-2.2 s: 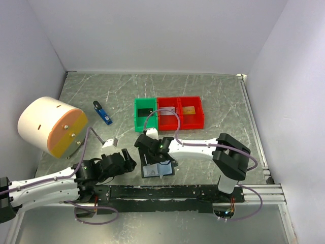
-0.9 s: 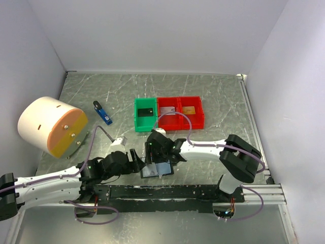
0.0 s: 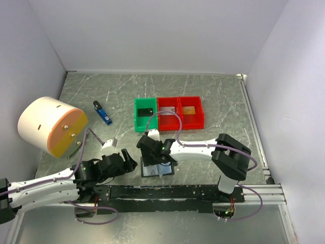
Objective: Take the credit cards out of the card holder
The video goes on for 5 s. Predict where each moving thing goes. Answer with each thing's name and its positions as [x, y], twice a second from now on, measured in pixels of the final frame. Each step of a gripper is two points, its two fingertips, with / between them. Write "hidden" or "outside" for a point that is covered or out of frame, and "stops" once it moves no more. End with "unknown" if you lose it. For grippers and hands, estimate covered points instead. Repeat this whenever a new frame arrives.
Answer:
robot's left gripper: [124, 166]/[137, 163] [131, 165]/[143, 163] [125, 167]/[136, 162] [123, 167]/[135, 163] [130, 164]/[141, 162] [132, 165]/[144, 163] [134, 165]/[145, 163] [144, 168]/[152, 167] [149, 169]/[152, 168] [151, 165]/[155, 164] [158, 165]/[167, 165]
robot's right gripper: [146, 163]/[156, 160] [146, 162]/[155, 160] [143, 163]/[155, 160] [145, 163]/[155, 160] [145, 162]/[155, 161] [144, 162]/[154, 161] [144, 162]/[153, 161] [145, 161]/[153, 161] [143, 161]/[153, 161] [146, 154]/[159, 154] [164, 152]/[177, 154]

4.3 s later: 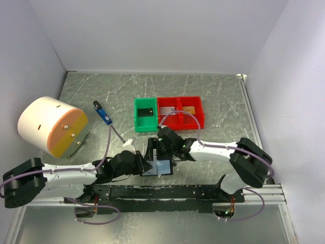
robot's left gripper: [150, 166]/[152, 166] [157, 163]/[166, 163] [157, 163]/[167, 163] [150, 159]/[163, 158] [141, 145]/[154, 142] [140, 148]/[153, 146] [146, 151]/[155, 150] [151, 158]/[158, 157] [155, 163]/[161, 163] [157, 164]/[159, 164] [158, 163]/[158, 163]
robot's right gripper: [144, 159]/[157, 159] [160, 152]/[173, 153] [166, 152]/[179, 154] [163, 153]/[174, 155] [159, 131]/[173, 133] [165, 133]/[178, 135] [164, 143]/[168, 144] [163, 156]/[166, 156] [163, 161]/[166, 161] stops

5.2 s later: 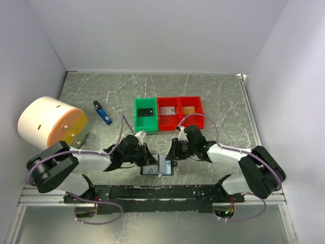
silver card with black stripe: [151, 165] [152, 165] [152, 165] [153, 164] [154, 164] [155, 164] [157, 163] [155, 162] [150, 157] [144, 154] [149, 154]
robot's left gripper: [158, 163]/[158, 163] [157, 164]/[158, 164] [157, 165]/[158, 165] [156, 165]/[156, 165] [155, 165]/[155, 165] [154, 165]/[156, 165] [157, 164]/[158, 164] [153, 163]/[153, 163] [147, 158]/[147, 158] [140, 155]/[140, 155] [148, 154]/[148, 154]
robot's right gripper: [166, 159]/[169, 159] [163, 161]/[166, 161] [163, 161]/[166, 161] [163, 161]/[166, 161] [163, 158]/[166, 157] [160, 161]/[164, 160] [160, 161]/[163, 161] [163, 160]/[166, 159] [161, 156]/[164, 155] [154, 163]/[157, 162] [156, 150]/[165, 147]

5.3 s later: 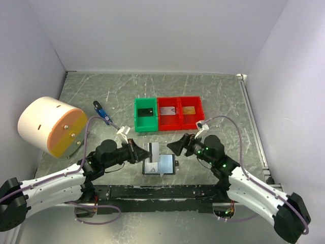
silver card with black stripe: [154, 152] [158, 152] [160, 151] [161, 151] [161, 151] [162, 144] [177, 128] [174, 121] [169, 114] [167, 110] [167, 110]
robot's left gripper: [151, 154]/[151, 154] [156, 154]/[156, 154] [158, 153]/[158, 153] [158, 153]/[158, 153] [158, 153]/[158, 153] [153, 153]/[157, 155] [133, 142]/[147, 143] [114, 130]/[131, 131] [106, 125]/[123, 127] [101, 125]/[119, 126] [101, 125]/[118, 126]
robot's right gripper: [168, 144]/[179, 142] [171, 143]/[175, 140] [165, 151]/[166, 149] [163, 150]/[163, 149] [162, 153]/[162, 152] [163, 147]/[163, 146] [178, 131]/[178, 131] [180, 118]/[181, 117] [172, 109]/[173, 108] [173, 109]/[174, 108] [171, 106]/[172, 106]

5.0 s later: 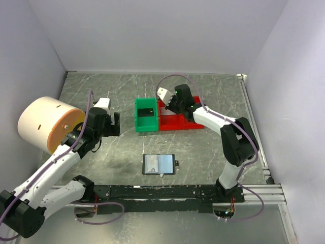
robot's left gripper: [100, 125]/[118, 126] [100, 125]/[117, 125] [100, 124]/[117, 125] [99, 124]/[117, 125] [100, 125]/[118, 126] [102, 125]/[119, 126] [104, 127]/[120, 127] [128, 139]/[139, 137] [139, 150]/[149, 150] [140, 155]/[149, 155] [144, 159]/[149, 159]
robot's right gripper: [171, 106]/[172, 105] [171, 107]/[172, 106] [171, 108]/[172, 107] [170, 112]/[172, 108] [169, 109]/[171, 104] [170, 91]/[182, 89] [166, 125]/[174, 126] [158, 147]/[163, 148] [158, 158]/[162, 159] [156, 162]/[158, 163] [155, 162]/[157, 163]

